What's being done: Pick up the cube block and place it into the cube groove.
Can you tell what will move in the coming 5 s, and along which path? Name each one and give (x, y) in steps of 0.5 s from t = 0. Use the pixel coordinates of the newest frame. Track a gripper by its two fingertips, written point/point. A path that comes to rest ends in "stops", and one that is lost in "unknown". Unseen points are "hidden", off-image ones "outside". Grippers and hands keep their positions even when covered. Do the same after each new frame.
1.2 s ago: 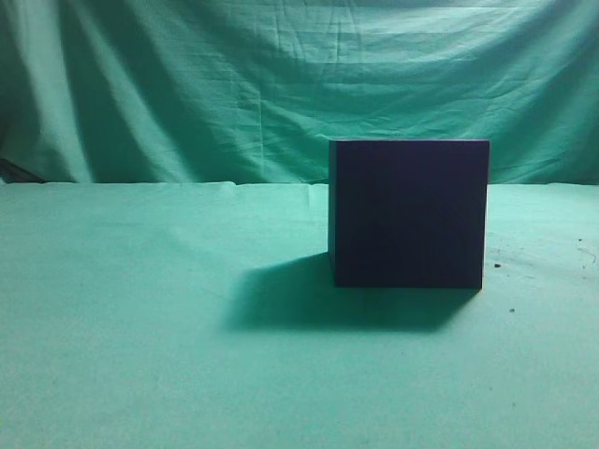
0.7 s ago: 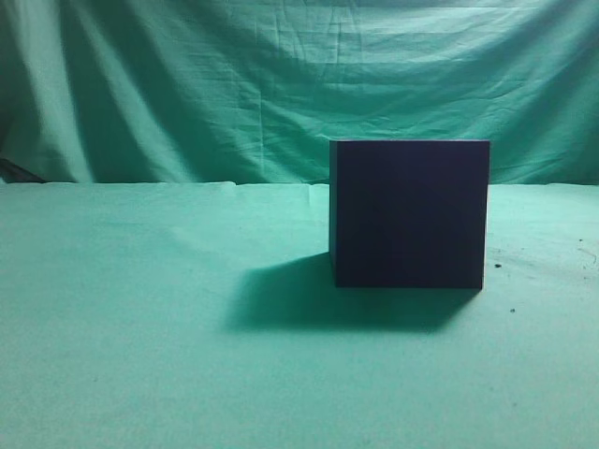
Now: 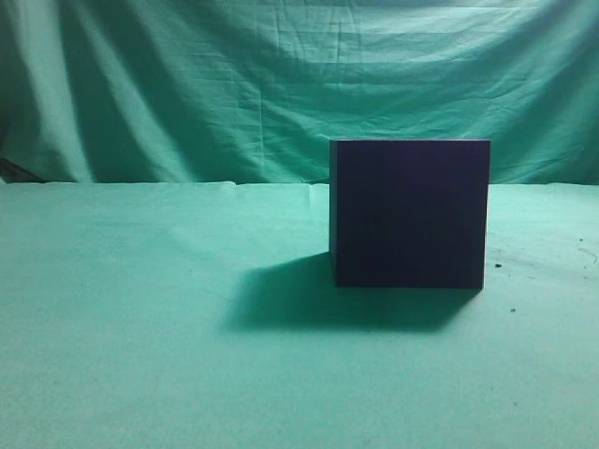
small purple cube block: hidden hidden hidden hidden hidden hidden hidden (596, 66) (474, 28) (426, 51) (412, 78)
robot gripper: outside outside outside outside (595, 190)/(597, 190) (597, 209)/(597, 209) (588, 155)/(597, 154) (566, 49)/(597, 47) outside outside (355, 62)/(459, 59)

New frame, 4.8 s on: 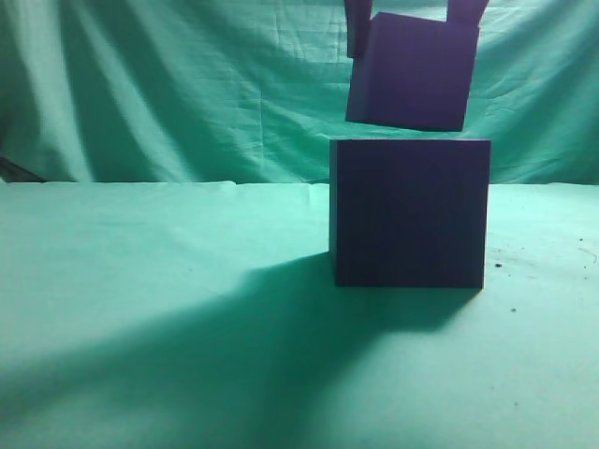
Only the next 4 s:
small purple cube block: (412, 72) (413, 90) (409, 109) hidden hidden hidden hidden hidden hidden
robot gripper: (355, 57)/(459, 54) (356, 73)/(459, 70) (353, 91)/(454, 87) (340, 75)/(451, 75) outside outside outside outside outside

